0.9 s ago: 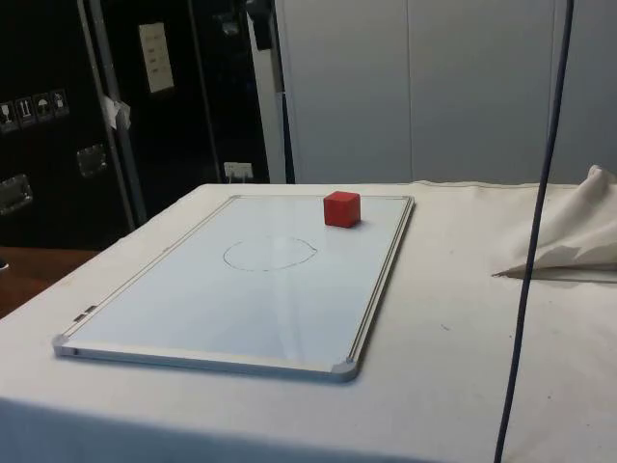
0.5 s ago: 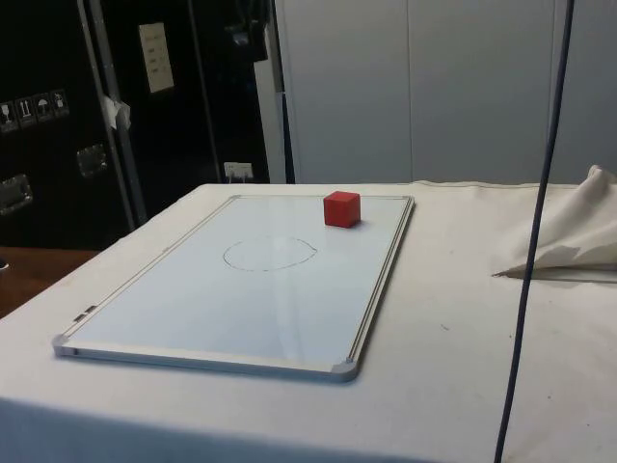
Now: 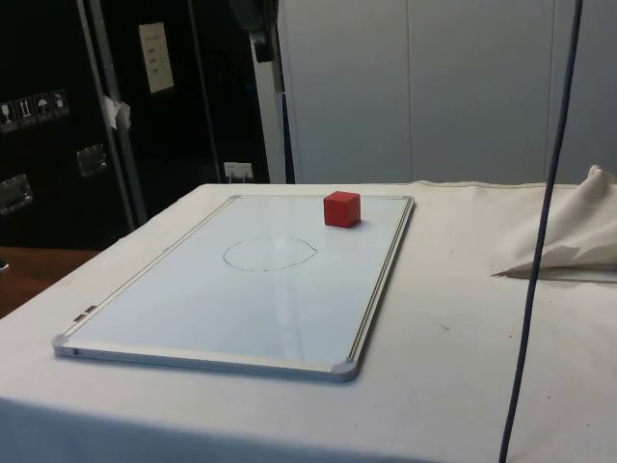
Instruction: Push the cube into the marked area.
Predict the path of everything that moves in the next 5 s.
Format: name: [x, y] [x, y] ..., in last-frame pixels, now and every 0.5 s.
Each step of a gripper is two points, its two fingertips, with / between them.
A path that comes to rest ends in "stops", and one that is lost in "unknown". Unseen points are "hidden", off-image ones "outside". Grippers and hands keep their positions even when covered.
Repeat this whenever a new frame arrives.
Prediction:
red cube: [342, 209] [342, 209] [342, 209] [342, 209] [342, 209] [342, 209] [342, 209] [342, 209] [342, 209] [338, 211] [331, 215]
black robot gripper: [264, 61]/[267, 60] [289, 66]/[292, 65] [313, 71]/[316, 69] [318, 91]/[321, 89] [323, 111]/[325, 109] [328, 131]/[330, 129] [338, 149]/[340, 147] [352, 167]/[354, 165] [361, 193]/[363, 191] [352, 202]/[354, 200] [345, 209]/[347, 207]

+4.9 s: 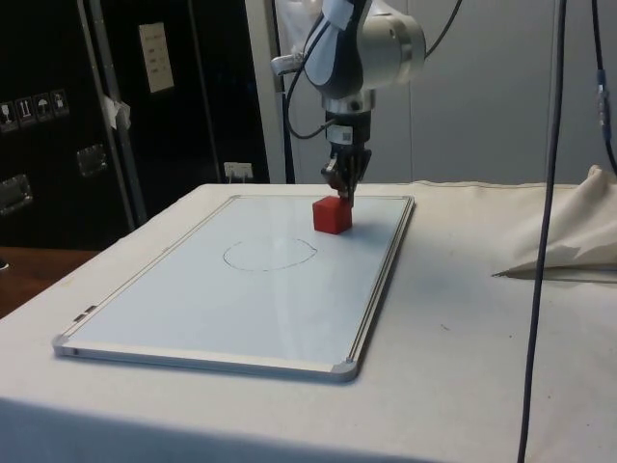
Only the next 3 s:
red cube: [333, 214] [322, 221] [303, 231] [283, 240] [275, 243] stops
black robot gripper: [346, 207]/[348, 205] [338, 214]/[340, 212] [319, 221]/[320, 219] [297, 228]/[299, 226] [285, 221]/[287, 219] [283, 208]/[285, 206] [281, 203]/[283, 201]

